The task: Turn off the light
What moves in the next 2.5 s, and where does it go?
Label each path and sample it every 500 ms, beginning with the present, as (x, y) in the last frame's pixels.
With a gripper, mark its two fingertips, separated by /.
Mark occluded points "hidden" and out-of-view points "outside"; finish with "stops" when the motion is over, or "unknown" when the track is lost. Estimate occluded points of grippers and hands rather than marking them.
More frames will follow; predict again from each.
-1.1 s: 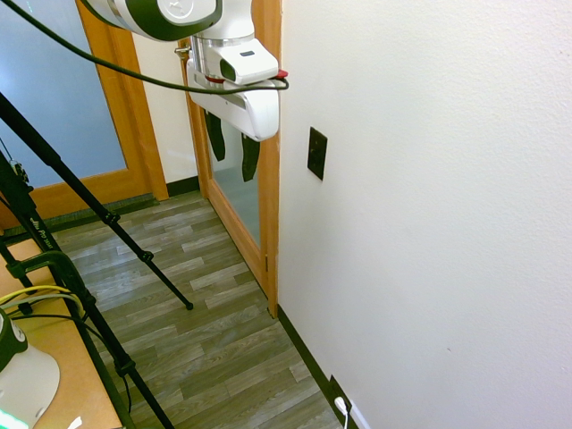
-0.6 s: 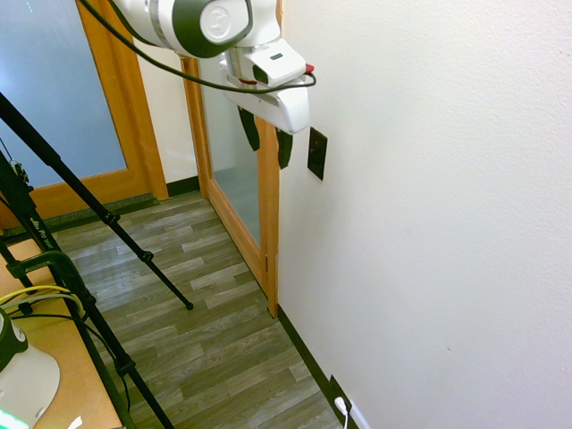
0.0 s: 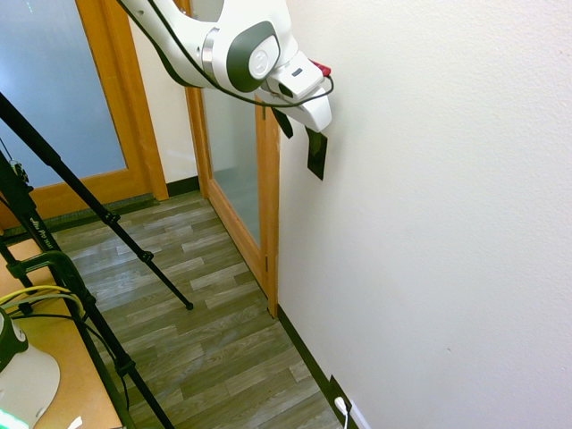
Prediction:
robot gripper: (290, 138)/(315, 155) (298, 140)/(316, 152) (306, 142)/(317, 150) (311, 146)/(317, 150) (312, 150)/(317, 153) (312, 153)/(316, 156)

